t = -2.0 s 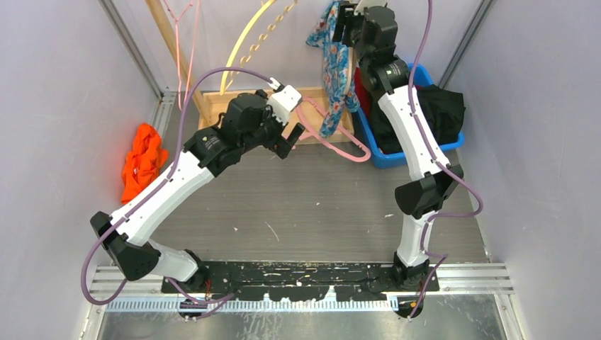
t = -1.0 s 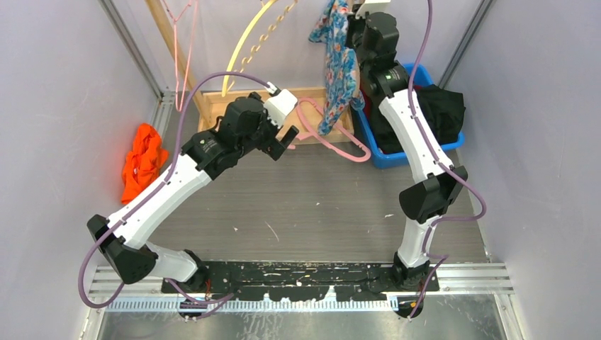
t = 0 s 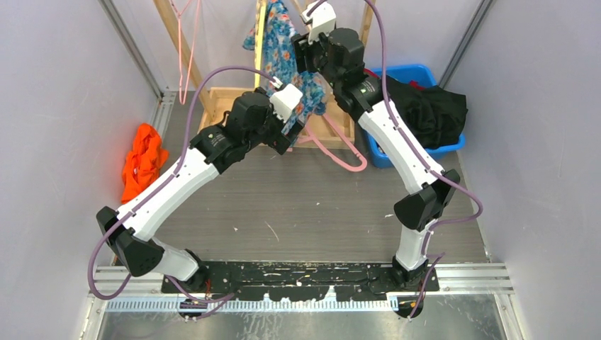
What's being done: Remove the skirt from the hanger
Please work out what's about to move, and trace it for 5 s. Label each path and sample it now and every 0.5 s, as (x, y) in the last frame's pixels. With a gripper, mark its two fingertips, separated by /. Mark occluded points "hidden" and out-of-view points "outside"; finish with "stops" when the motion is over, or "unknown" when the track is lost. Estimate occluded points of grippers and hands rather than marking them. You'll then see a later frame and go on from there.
blue floral skirt: (289, 66) (303, 78) (305, 82) (315, 83) (322, 85) (322, 83) (319, 79) (314, 71) (313, 70) (312, 66) (300, 78)
beige hanger: (299, 38) (309, 43) (312, 42) (318, 44) (321, 46) (320, 45) (315, 44) (306, 41) (301, 39) (295, 37) (284, 45)
yellow hanger: (259, 41) (265, 40) (271, 37) (278, 38) (279, 40) (277, 41) (274, 41) (270, 40) (265, 39) (260, 39) (257, 39)
robot's left gripper: (266, 114)/(291, 135) (268, 106)/(294, 127) (273, 77)/(302, 97) (260, 48)/(292, 56) (285, 50)/(311, 53) (291, 41)/(315, 45) (307, 37)/(332, 39) (302, 33)/(328, 37) (306, 31)/(307, 32) (298, 28)/(299, 28) (290, 28)/(291, 28)
robot's right gripper: (295, 49)/(315, 40) (319, 47)/(347, 35) (339, 28)/(373, 19) (362, 30)/(393, 27) (382, 41)/(410, 41) (382, 40)/(410, 41) (382, 42)/(409, 43) (387, 40)/(414, 42) (385, 41)/(411, 43) stops

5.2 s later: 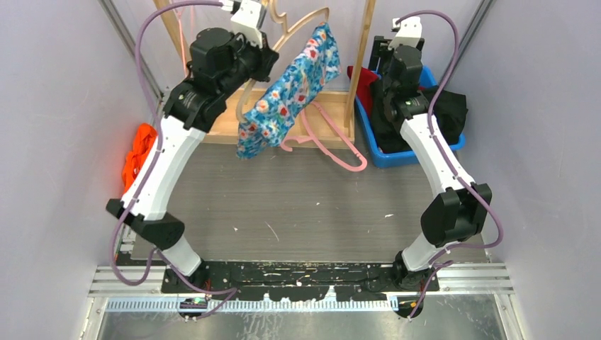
blue floral skirt: (290, 93) (278, 109) (264, 115) (254, 119) (254, 122) (259, 121) (276, 120) (307, 108) (359, 84) (395, 93) (412, 103)
beige hanger: (280, 54) (269, 68) (252, 76) (241, 82) (241, 86) (243, 90) (252, 100) (258, 107) (258, 107) (255, 106) (251, 105)
robot's left gripper: (275, 52)/(276, 53) (263, 67)/(265, 67) (239, 76)/(240, 77) (233, 80)/(234, 81) (232, 82)/(234, 82) (232, 82)/(233, 82) (238, 87)/(239, 88) (259, 101)/(260, 102) (257, 99)/(258, 100) (255, 99)/(256, 99) (250, 98)/(251, 98)
robot's right gripper: (379, 50)/(403, 51) (332, 88)/(353, 82) (312, 94)/(331, 88) (302, 90)/(318, 82) (304, 86)/(318, 80) (302, 82)/(309, 79) (307, 83)/(307, 83) (345, 38)/(345, 38) (405, 4)/(405, 4) (448, 14)/(448, 14) (499, 15)/(499, 15)

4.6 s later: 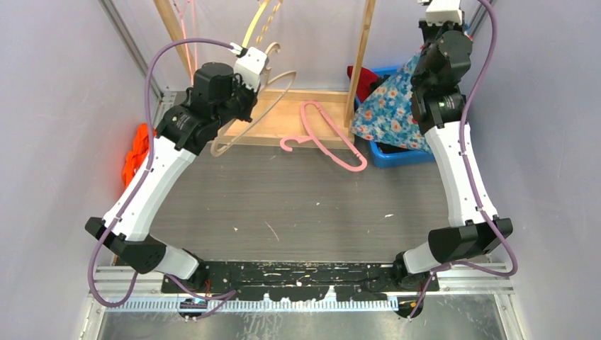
blue floral skirt: (406, 105) (415, 102) (409, 112) (403, 123) (412, 121) (422, 121) (415, 125) stops
beige hanger: (254, 105) (250, 104) (250, 106) (250, 106) (250, 102) (251, 101) (252, 101) (269, 61) (273, 41) (268, 38) (276, 34)
robot's left gripper: (254, 99)/(255, 99) (249, 98)/(250, 98) (247, 98)/(248, 98) (249, 99)/(250, 100) (251, 94)/(252, 94) (253, 93)/(254, 93) (252, 94)/(254, 94) (266, 62)/(267, 63) (272, 32)/(273, 33) (264, 30)/(265, 30) (254, 36)/(274, 41)
robot's right gripper: (461, 17)/(461, 17) (495, 14)/(495, 14) (436, 71)/(436, 71) (390, 118)/(390, 118) (408, 114)/(408, 114) (411, 124)/(411, 124) (386, 95)/(408, 106) (395, 82)/(420, 94) stops

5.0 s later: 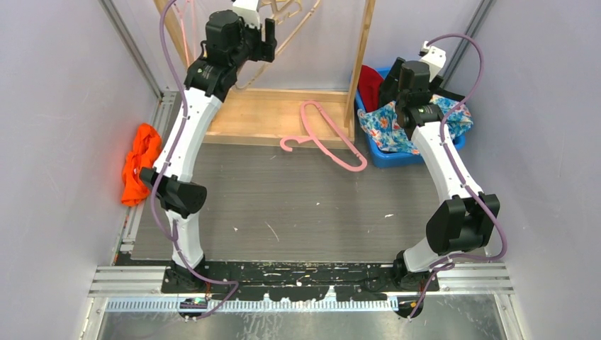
pink plastic hanger: (326, 137) (326, 137) (326, 137) (326, 137) (326, 137) (326, 137) (327, 136) (333, 128) (332, 129) (318, 150) (311, 160)
yellow hanger: (246, 36) (237, 34) (241, 37) (246, 41) (250, 44) (254, 45) (257, 44) (257, 43) stops
robot's left gripper: (252, 36)/(275, 41) (223, 24)/(259, 32) (243, 69)/(274, 84) (266, 127)/(291, 143) (260, 141)/(286, 156) (255, 142)/(282, 157) (254, 141)/(281, 156) (251, 139)/(278, 155) (260, 142)/(283, 161) (265, 132)/(282, 154) (282, 135)/(291, 159)
robot's right gripper: (392, 81)/(416, 92) (389, 83)/(413, 93) (388, 85)/(411, 95) (352, 115)/(378, 114) (326, 143)/(349, 135) (324, 166)/(343, 157) (334, 161)/(336, 160) (340, 144)/(341, 143) (344, 148)/(346, 147) (338, 168)/(339, 167) (330, 175)/(331, 174)

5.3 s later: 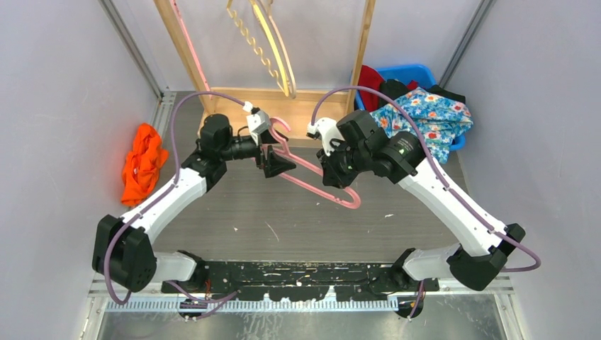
beige hanger: (281, 43) (280, 43) (279, 43) (279, 43) (280, 43) (283, 41) (281, 41) (274, 42) (269, 42) stops
pink plastic hanger: (306, 166) (297, 169) (285, 163) (267, 155) (229, 149) (221, 66) (209, 60) (217, 50) (223, 40) (220, 35) (221, 34)
yellow hanger: (262, 42) (258, 43) (257, 43) (257, 43) (257, 43) (268, 40) (247, 45) (242, 43) (237, 41) stops
thin pink wire hanger: (191, 43) (191, 43) (191, 43) (191, 43) (191, 43) (191, 43) (188, 43) (184, 43) (181, 42) stops
robot's left gripper: (289, 141)/(296, 165) (296, 155)/(298, 164) (285, 147)/(290, 156) (267, 144)/(274, 152) (219, 139)/(229, 147) (200, 62)/(214, 66) (187, 63)/(201, 66) (177, 56)/(193, 58) (207, 25)/(221, 28) (198, 19)/(212, 18) (202, 11)/(216, 9)
robot's right gripper: (325, 181)/(326, 180) (332, 180)/(333, 178) (329, 167)/(339, 157) (339, 129)/(364, 116) (348, 106)/(374, 96) (349, 100)/(377, 92) (357, 104)/(385, 97) (357, 106)/(386, 100) (363, 109)/(393, 103) stops

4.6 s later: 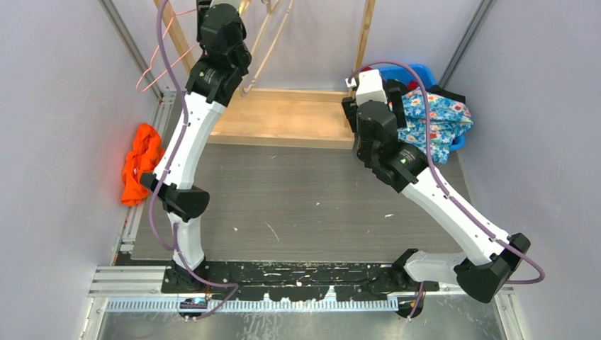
pink plastic hanger: (220, 34) (221, 35) (222, 36) (221, 41) (219, 118) (218, 183) (218, 187) (219, 190) stops
robot's left gripper: (201, 17)/(216, 17) (200, 7)/(214, 4) (205, 19)/(217, 17) (201, 30)/(226, 28) (177, 23)/(215, 24) (185, 53)/(222, 57) (186, 138)/(216, 145) (205, 183)/(228, 198) (220, 196)/(238, 209) (225, 195)/(243, 207) (226, 199)/(244, 210)
robot's right gripper: (366, 108)/(395, 103) (365, 103)/(394, 98) (365, 102)/(393, 97) (362, 103)/(390, 98) (360, 105)/(387, 100) (358, 109)/(385, 104) stops

